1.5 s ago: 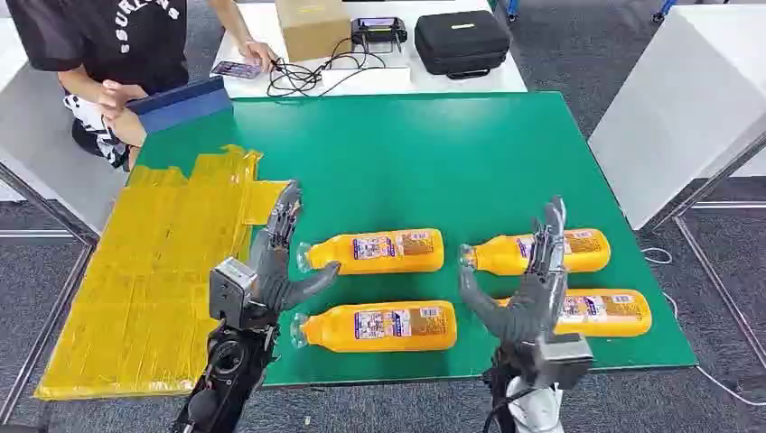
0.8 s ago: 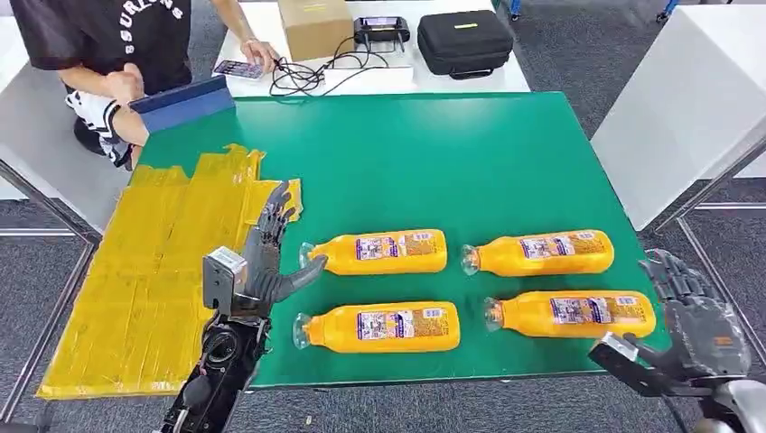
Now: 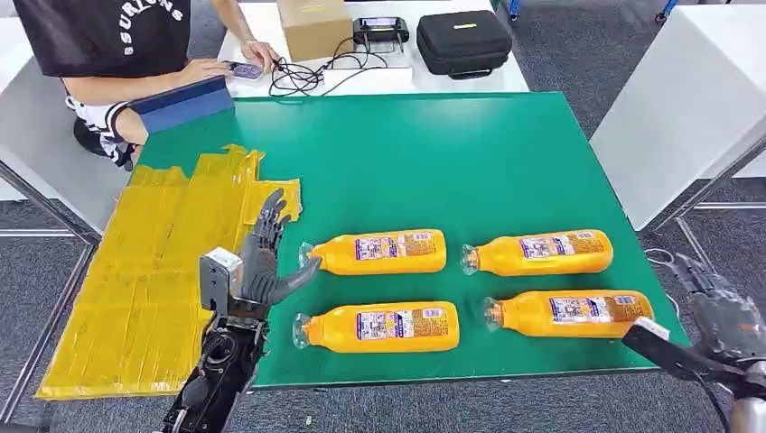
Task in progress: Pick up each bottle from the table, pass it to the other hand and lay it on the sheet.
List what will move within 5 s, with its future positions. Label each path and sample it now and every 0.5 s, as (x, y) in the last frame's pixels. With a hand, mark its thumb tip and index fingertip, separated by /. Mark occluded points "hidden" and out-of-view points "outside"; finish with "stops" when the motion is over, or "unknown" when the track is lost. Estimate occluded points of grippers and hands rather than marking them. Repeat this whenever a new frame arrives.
orange juice bottle: (573, 313) (567, 311) (561, 309) (560, 308) (535, 294) (526, 265) (513, 235) (421, 212) (319, 205) (269, 198) (255, 192)
orange juice bottle: (379, 328) (379, 328) (379, 328) (379, 328) (351, 329) (329, 331) stops
left robot hand: (318, 260)/(281, 190) (317, 258)/(279, 191) (315, 256)/(276, 191) (317, 253)/(278, 191) (317, 255)/(279, 195) (317, 256)/(280, 197) (335, 256)/(300, 188) (350, 247)/(316, 160) (337, 235)/(299, 136) (323, 224)/(287, 139) (308, 214)/(278, 159)
right robot hand: (658, 335)/(670, 263) (621, 331)/(624, 269) (583, 328)/(577, 274) (585, 328)/(578, 284) (557, 324)/(557, 275) (535, 304)/(554, 250) (512, 276)/(541, 223) (431, 255)/(449, 197) (348, 256)/(351, 185) (319, 259)/(319, 182) (327, 264)/(331, 183)

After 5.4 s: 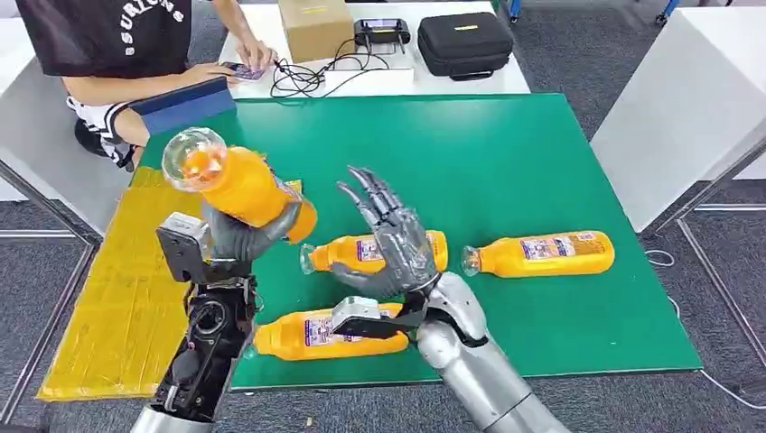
orange juice bottle: (243, 187) (239, 209) (207, 197) (195, 229) (182, 236) (195, 207) (196, 193) stops
left robot hand: (296, 206)/(270, 175) (239, 243)/(223, 171) (225, 227)/(213, 164) (216, 246)/(206, 198) (201, 251)/(186, 200) (209, 230)/(190, 184) (221, 210)/(198, 165) (223, 208)/(201, 161) (226, 201)/(203, 157) (229, 190)/(203, 153) (231, 193)/(204, 157)
right robot hand: (333, 268)/(340, 184) (443, 239)/(433, 176) (524, 244)/(515, 175) (540, 247)/(520, 184) (588, 243)/(573, 180) (623, 266)/(614, 218) (629, 291)/(618, 244) (600, 278)/(595, 229) (585, 271)/(582, 225) (579, 268)/(577, 227) (561, 275)/(560, 236)
human hand on the left: (219, 65)/(236, 73) (217, 63)/(232, 72) (213, 63)/(227, 71) (215, 61)/(231, 71) (213, 61)/(229, 70) (215, 61)/(231, 71) (213, 62)/(229, 70) (215, 61)/(231, 70) (214, 61)/(231, 69) (212, 61)/(228, 69) (151, 43)/(166, 54)

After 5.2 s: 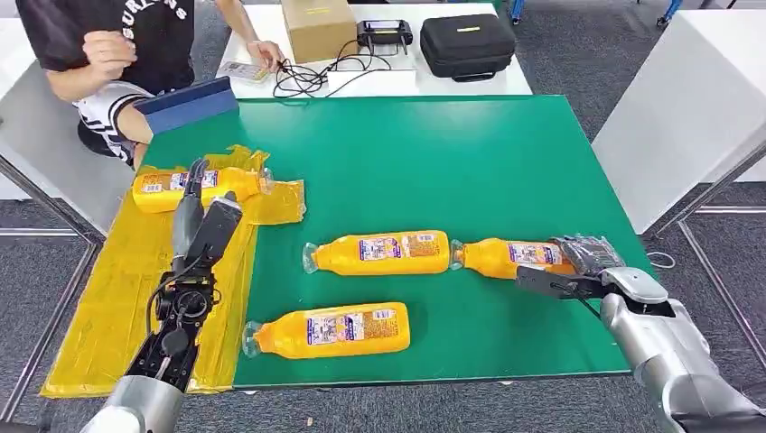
orange juice bottle: (199, 188) (199, 191) (225, 154) (251, 116) (276, 79) stops
orange juice bottle: (527, 260) (515, 252) (469, 229) (423, 206) (377, 183) (346, 191) (321, 197) (323, 193) (326, 190) (307, 199) (289, 208)
left robot hand: (231, 195)/(205, 160) (230, 207)/(202, 173) (269, 216)/(241, 165) (308, 225)/(280, 156) (347, 234)/(318, 147) (343, 240)/(309, 149) (340, 243)/(302, 149) (341, 239)/(306, 142) (341, 236)/(309, 135) (333, 237)/(299, 136) (324, 238)/(290, 137)
right robot hand: (553, 279)/(552, 240) (541, 278)/(543, 234) (485, 262)/(499, 215) (428, 247)/(454, 195) (372, 232)/(409, 176) (356, 243)/(377, 178) (344, 250)/(352, 178) (347, 247)/(357, 172) (349, 243)/(363, 165) (336, 251)/(343, 176) (322, 259)/(322, 186)
human hand on the left: (121, 33)/(135, 47) (171, 175)/(166, 201) (187, 125)/(187, 146) (204, 75)/(207, 92) (220, 25)/(227, 37) (216, 46)/(226, 55) (213, 62)/(225, 69) stops

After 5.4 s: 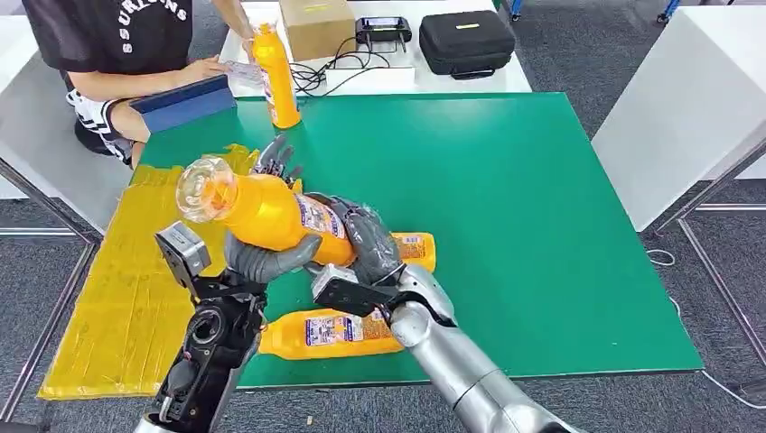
orange juice bottle: (274, 215) (268, 214) (222, 186) (180, 185) (194, 207) (203, 246) (199, 254) (197, 258) (237, 255) (238, 254) (227, 252)
left robot hand: (317, 239)/(283, 138) (310, 232)/(281, 163) (260, 198)/(212, 151) (222, 200)/(180, 146) (225, 220)/(215, 170) (230, 254)/(218, 203) (225, 250)/(208, 199) (223, 251)/(206, 202) (255, 256)/(245, 203) (256, 255)/(242, 199) (247, 256)/(219, 201)
right robot hand: (311, 266)/(306, 195) (300, 280)/(303, 197) (317, 283)/(333, 196) (335, 304)/(337, 220) (326, 364)/(293, 289) (334, 378)/(298, 311) (369, 374)/(339, 309) (381, 365)/(354, 299) (379, 354)/(364, 298) stops

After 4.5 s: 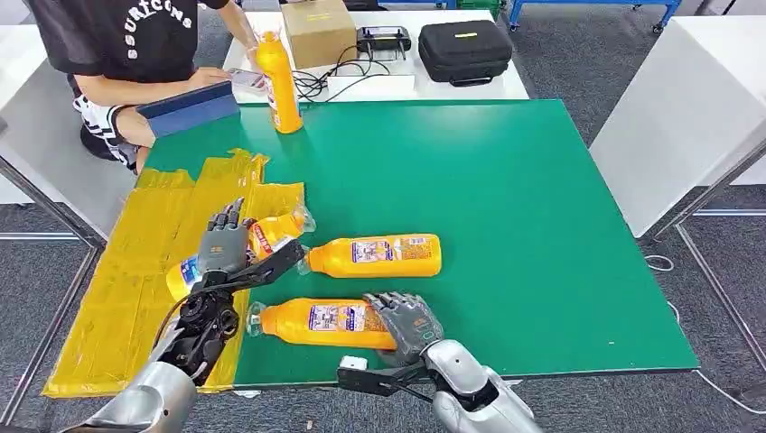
orange juice bottle: (238, 254) (227, 252) (215, 251) (173, 260) (149, 261) (152, 265) (175, 263) (175, 263) (175, 263) (175, 263) (173, 241)
orange juice bottle: (334, 323) (333, 324) (333, 325) (331, 328) (330, 331) (330, 331) (330, 331) (330, 331) (369, 266) (449, 224) (437, 209)
left robot hand: (256, 255)/(242, 199) (247, 256)/(219, 201) (238, 257)/(196, 203) (207, 248)/(143, 213) (192, 250)/(124, 222) (198, 254)/(152, 226) (219, 249)/(175, 201) (230, 248)/(188, 197) (230, 219)/(176, 190) (227, 224)/(183, 197) (266, 231)/(228, 182)
right robot hand: (378, 354)/(365, 297) (378, 356)/(365, 298) (377, 358)/(365, 299) (378, 362)/(366, 302) (376, 364)/(364, 305) (376, 364)/(364, 305) (376, 364)/(364, 305) (376, 364)/(365, 305) (405, 319)/(415, 252) (454, 288)/(496, 234) (443, 274)/(486, 219)
human hand on the left: (218, 69)/(230, 75) (216, 69)/(228, 75) (214, 68)/(226, 74) (215, 68)/(227, 74) (214, 68)/(226, 74) (214, 68)/(226, 74) (213, 68)/(225, 74) (180, 30)/(189, 36) (148, 170)/(142, 200) (169, 176)/(168, 196) (178, 171)/(176, 193)

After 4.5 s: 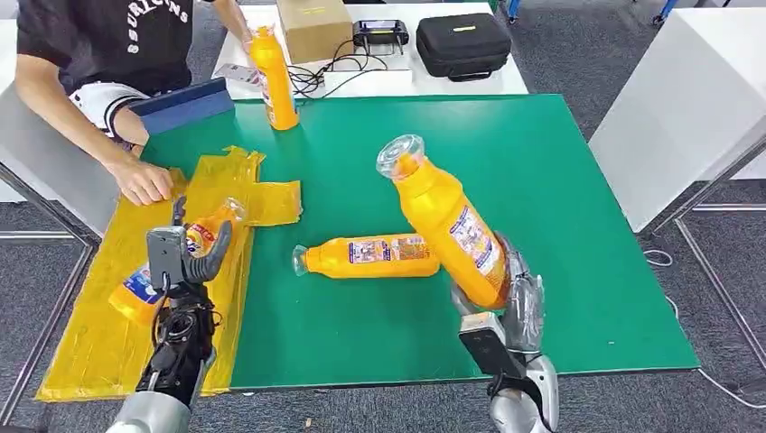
orange juice bottle: (175, 263) (173, 241) (172, 218) (208, 130) (260, 94) (269, 94) stops
orange juice bottle: (449, 224) (437, 209) (426, 194) (361, 205) (287, 217) (263, 219) (257, 225) (255, 235) (269, 238) (272, 235) (256, 219)
left robot hand: (227, 224)/(183, 197) (266, 231)/(228, 182) (305, 237)/(273, 166) (318, 242)/(284, 170) (269, 239)/(252, 160) (250, 239)/(234, 161) (246, 242)/(229, 167) (250, 244)/(237, 166) (262, 239)/(265, 170) (262, 229)/(275, 183) (253, 214)/(247, 169)
right robot hand: (454, 288)/(496, 234) (443, 274)/(486, 219) (433, 260)/(477, 204) (386, 270)/(420, 206) (328, 282)/(344, 212) (310, 282)/(319, 212) (303, 288)/(308, 219) (295, 307)/(300, 237) (297, 324)/(312, 253) (300, 327)/(312, 245) (315, 325)/(326, 231)
human hand on the left: (169, 176)/(168, 196) (178, 171)/(176, 193) (187, 166)/(185, 190) (200, 104)/(211, 127) (231, 66)/(255, 92) (238, 66)/(257, 89) (220, 61)/(230, 66) stops

